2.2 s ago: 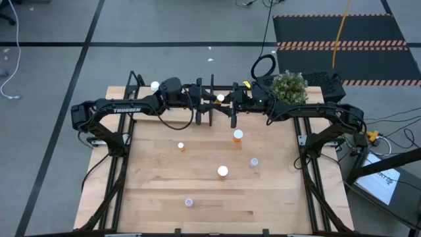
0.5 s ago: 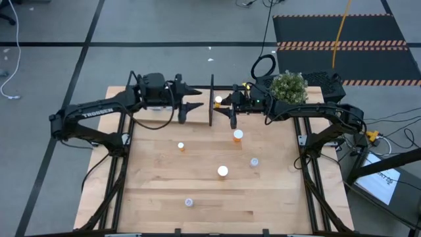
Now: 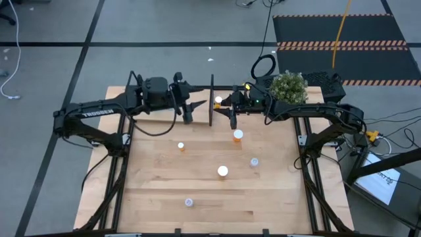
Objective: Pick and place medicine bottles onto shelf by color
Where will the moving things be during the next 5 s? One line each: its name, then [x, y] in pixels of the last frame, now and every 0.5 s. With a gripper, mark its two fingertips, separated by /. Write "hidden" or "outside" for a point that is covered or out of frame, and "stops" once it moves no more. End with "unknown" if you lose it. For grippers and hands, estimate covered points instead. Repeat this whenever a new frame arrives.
small orange bottle with white cap: [218, 103] [218, 103] [218, 103] [218, 104] [218, 104] [217, 104] [216, 103] [208, 97] [196, 90] [189, 86] hidden
robot's left gripper: [204, 90]/[207, 100] [215, 92]/[218, 108] [218, 95]/[220, 107] [221, 98]/[222, 107] [221, 99]/[222, 105] [221, 100]/[222, 105] [219, 97]/[220, 102] [208, 92]/[210, 97] [197, 86]/[200, 90] [185, 80]/[190, 83] [176, 84]/[181, 86]
robot's right gripper: [214, 109]/[214, 104] [214, 109]/[214, 105] [214, 109]/[215, 105] [214, 109]/[215, 105] [214, 110]/[215, 105] [214, 110]/[215, 105] [214, 111]/[215, 104] [215, 114]/[217, 104] [222, 112]/[224, 102] [228, 110]/[230, 99] [228, 107]/[231, 97]

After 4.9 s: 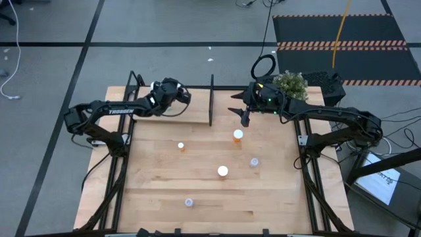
robot's left gripper: [178, 83]/[182, 85] [176, 85]/[181, 86] [177, 85]/[181, 87] [177, 86]/[182, 88] [177, 87]/[182, 88] [177, 87]/[182, 89] [177, 87]/[183, 90] [177, 82]/[185, 86] [180, 112]/[184, 121] [177, 145]/[180, 155] [178, 140]/[183, 153]
robot's right gripper: [228, 108]/[231, 97] [228, 107]/[231, 96] [228, 107]/[231, 96] [228, 107]/[230, 96] [228, 107]/[230, 96] [228, 107]/[230, 96] [228, 107]/[230, 96] [228, 107]/[230, 96] [228, 108]/[231, 97] [227, 124]/[229, 113] [226, 136]/[227, 125]

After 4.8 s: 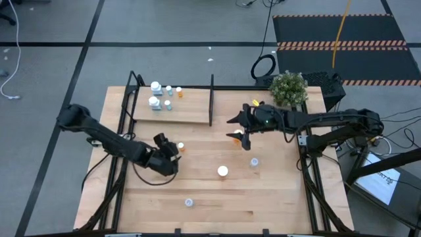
small orange bottle with white cap: [182, 147] hidden hidden hidden hidden hidden hidden hidden hidden [177, 104] [179, 103]
robot's left gripper: [176, 144]/[181, 156] [180, 140]/[184, 151] [181, 140]/[184, 151] [182, 143]/[184, 149] [183, 143]/[185, 148] [188, 137]/[189, 143] [187, 117]/[189, 122] [178, 101]/[182, 105] stops

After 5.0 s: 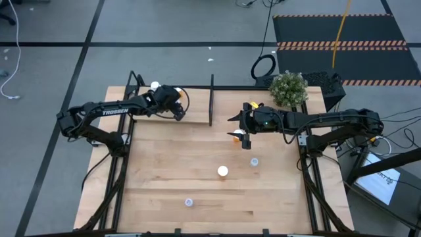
robot's left gripper: [177, 100]/[180, 104] [178, 100]/[181, 104] [178, 102]/[182, 107] [178, 97]/[184, 104] [163, 96]/[171, 101] [160, 101]/[166, 104] [160, 102]/[167, 105] [161, 103]/[167, 105] [162, 103]/[168, 105] stops

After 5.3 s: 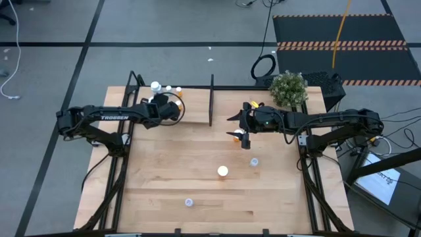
large orange bottle with white cap: [237, 136] [237, 136] [237, 136] [237, 136] [237, 136] [237, 136] [237, 136] [238, 135] [238, 132] [238, 127] [238, 125]
robot's left gripper: [161, 101]/[167, 104] [161, 103]/[168, 105] [163, 103]/[169, 105] [166, 98]/[173, 101] [171, 99]/[177, 103] [175, 102]/[180, 107] [177, 102]/[182, 107] [177, 102]/[183, 108] [186, 106]/[191, 113] [210, 113]/[215, 126] [231, 120]/[236, 134]
robot's right gripper: [226, 132]/[227, 120] [226, 132]/[227, 120] [226, 132]/[227, 120] [227, 133]/[228, 122] [236, 144]/[239, 132] [236, 139]/[240, 126] [235, 139]/[239, 127] [234, 138]/[237, 130] [234, 134]/[237, 126] [235, 128]/[238, 120] [236, 127]/[239, 120]

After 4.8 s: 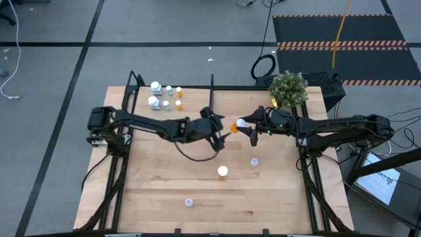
large orange bottle with white cap: [238, 125] [238, 125] [238, 125] [238, 124] [235, 121] [215, 101] [197, 87] [192, 86] stops
robot's left gripper: [224, 117]/[230, 132] [233, 120]/[239, 133] [236, 119]/[241, 129] [237, 120]/[240, 128] [235, 119]/[238, 127] [214, 96]/[220, 103] [194, 83]/[201, 87] [190, 84]/[197, 86] [191, 86]/[198, 88] stops
robot's right gripper: [236, 127]/[239, 120] [236, 126]/[238, 119] [236, 126]/[238, 118] [236, 126]/[238, 118] [236, 125]/[239, 116] [242, 127]/[246, 115] stops

